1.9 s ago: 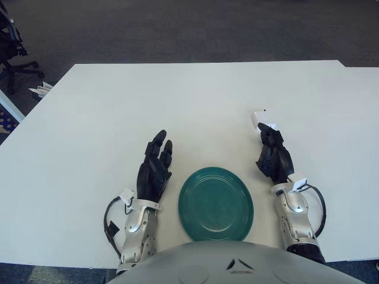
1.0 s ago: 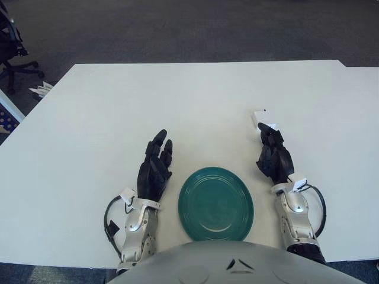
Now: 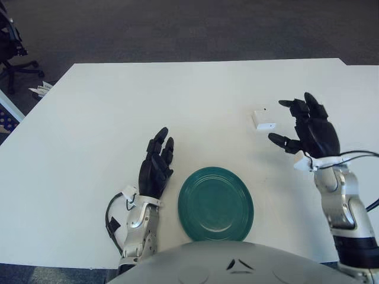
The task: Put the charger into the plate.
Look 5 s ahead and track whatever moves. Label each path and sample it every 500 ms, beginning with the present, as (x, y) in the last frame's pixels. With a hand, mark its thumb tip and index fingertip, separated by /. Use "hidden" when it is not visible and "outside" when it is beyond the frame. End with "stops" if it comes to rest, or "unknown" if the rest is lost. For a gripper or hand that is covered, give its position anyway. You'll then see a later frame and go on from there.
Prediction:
left robot hand: (154, 155)/(166, 128) (155, 152)/(166, 125) (156, 149)/(167, 122) (158, 149)/(169, 122) stops
right robot hand: (269, 135)/(280, 102) (264, 127)/(266, 93) (258, 119)/(253, 86) (252, 116)/(246, 85) (252, 119)/(246, 90) (253, 123)/(248, 97) (256, 127)/(251, 102) (258, 132)/(255, 107) (261, 133)/(257, 108) (263, 133)/(260, 107) (268, 133)/(263, 107)

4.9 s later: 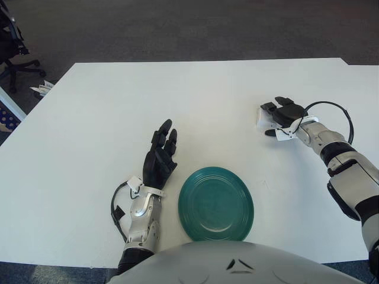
white charger: (268, 118) (272, 120) (278, 119) (282, 118) (282, 117) (280, 116) (278, 115) stops
right robot hand: (265, 133)/(261, 107) (278, 133)/(271, 108) (283, 132)/(280, 108) (286, 131)/(287, 108) (284, 129)/(288, 107) (281, 128)/(287, 107) (279, 127)/(285, 106) (278, 126)/(284, 106) (277, 123)/(283, 103) (277, 117)/(283, 98) (279, 117)/(285, 98)

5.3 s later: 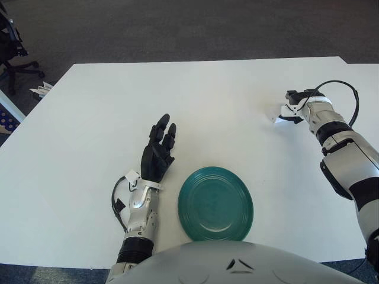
left robot hand: (153, 144)/(168, 115) (153, 143)/(168, 114) (153, 142)/(168, 114) (151, 142)/(167, 112) (150, 142)/(166, 110) (149, 141)/(166, 109) (147, 141)/(165, 108) (147, 140)/(165, 107) stops
right robot hand: (280, 117)/(287, 98) (275, 117)/(282, 98) (262, 122)/(262, 102) (264, 125)/(262, 103) (267, 128)/(261, 105) (269, 131)/(260, 106) (271, 131)/(262, 106) (271, 130)/(262, 105) (270, 127)/(262, 102) (271, 126)/(265, 101) (274, 123)/(269, 99)

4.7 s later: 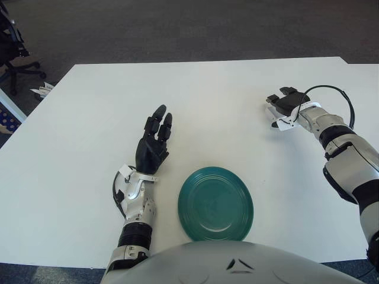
white charger: (277, 114) (277, 115) (277, 115) (277, 114) (277, 114) (278, 115) (282, 116) (285, 116) stops
left robot hand: (146, 138)/(164, 105) (145, 138)/(164, 105) (145, 138)/(164, 105) (142, 142)/(162, 108) (139, 152)/(159, 115) (137, 163)/(159, 124) (145, 175)/(166, 133) (154, 187)/(173, 141) (158, 193)/(175, 147) stops
right robot hand: (272, 125)/(266, 101) (275, 122)/(271, 98) (277, 121)/(275, 97) (280, 124)/(277, 101) (282, 128)/(279, 103) (283, 130)/(279, 105) (288, 132)/(283, 107) (293, 134)/(288, 109) stops

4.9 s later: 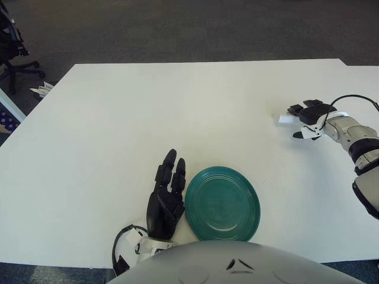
white charger: (285, 117) (285, 117) (285, 117) (283, 119) (280, 121) (282, 128) (286, 137) (289, 144) (290, 146) (289, 143) (288, 142)
left robot hand: (158, 193)/(174, 150) (158, 189)/(173, 149) (158, 185)/(173, 148) (158, 179)/(174, 145) (158, 173)/(176, 140) (158, 172)/(176, 139) (158, 171)/(175, 139) (157, 172)/(175, 139) (155, 175)/(173, 139) (152, 175)/(170, 138) (152, 174)/(170, 138)
right robot hand: (294, 135)/(288, 110) (293, 135)/(288, 110) (292, 134)/(288, 110) (291, 137)/(285, 111) (289, 141)/(281, 113) (292, 149)/(283, 120) (297, 158)/(286, 127) (301, 166)/(289, 134) (302, 168)/(290, 136) (300, 165)/(290, 133) (298, 164)/(288, 132)

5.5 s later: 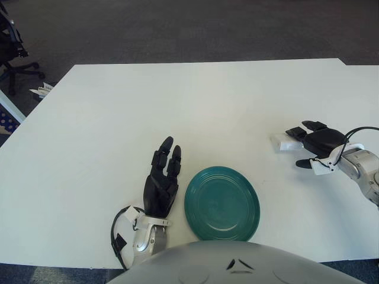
right robot hand: (296, 163)/(286, 132) (296, 162)/(284, 132) (296, 161)/(284, 132) (296, 160)/(284, 131) (296, 156)/(284, 128) (296, 150)/(285, 122) (293, 148)/(283, 119) (287, 147)/(277, 119) (282, 149)/(273, 122) (281, 151)/(273, 124) (280, 153)/(272, 126)

